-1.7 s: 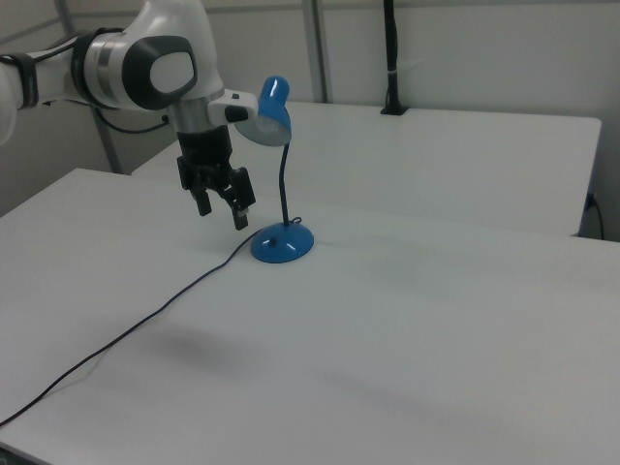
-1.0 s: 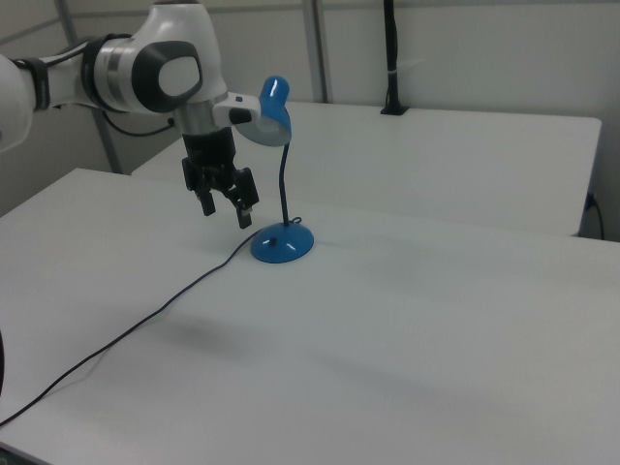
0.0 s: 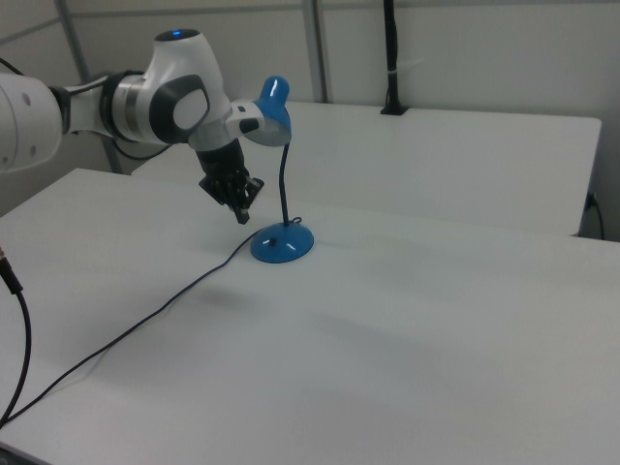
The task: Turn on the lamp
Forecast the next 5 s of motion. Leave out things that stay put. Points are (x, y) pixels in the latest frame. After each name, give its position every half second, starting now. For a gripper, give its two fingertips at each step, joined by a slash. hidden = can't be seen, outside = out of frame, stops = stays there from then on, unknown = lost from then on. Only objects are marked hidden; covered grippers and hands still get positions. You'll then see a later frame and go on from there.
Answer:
gripper: (247, 221)/(246, 221) (260, 221)/(259, 221) (267, 224)/(266, 224) (260, 230)/(259, 230) (266, 235)/(266, 235) (271, 234)/(270, 234) (272, 234)/(271, 234) (273, 214)/(272, 214) (275, 231)/(274, 231) (277, 244)/(277, 244) (275, 241)/(275, 241)

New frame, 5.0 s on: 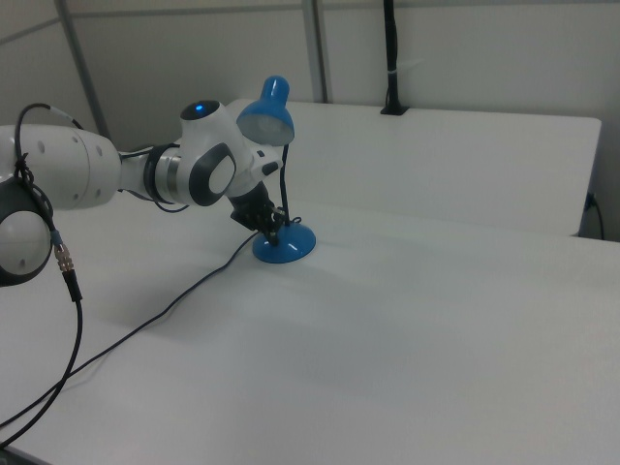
gripper: (275, 241)/(275, 241) (273, 237)/(273, 237) (271, 240)/(271, 240) (271, 240)/(271, 240) (268, 217)/(267, 217) (270, 221)/(269, 221) (276, 219)/(276, 219) (281, 221)/(281, 221) (277, 236)/(277, 236) stops

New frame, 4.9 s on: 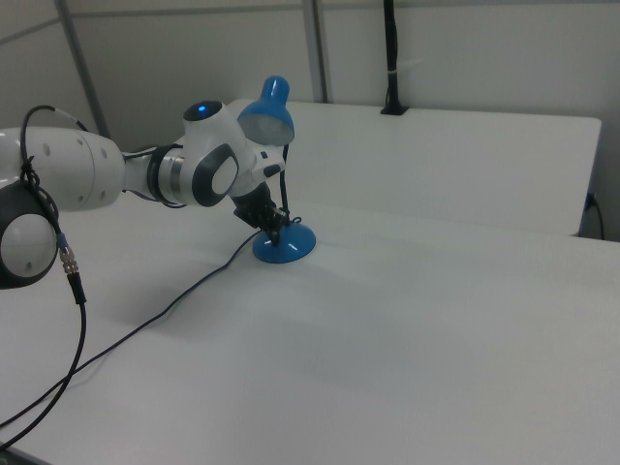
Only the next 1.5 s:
gripper: (277, 239)/(277, 239) (278, 238)/(277, 238) (279, 233)/(278, 233) (271, 223)/(271, 223)

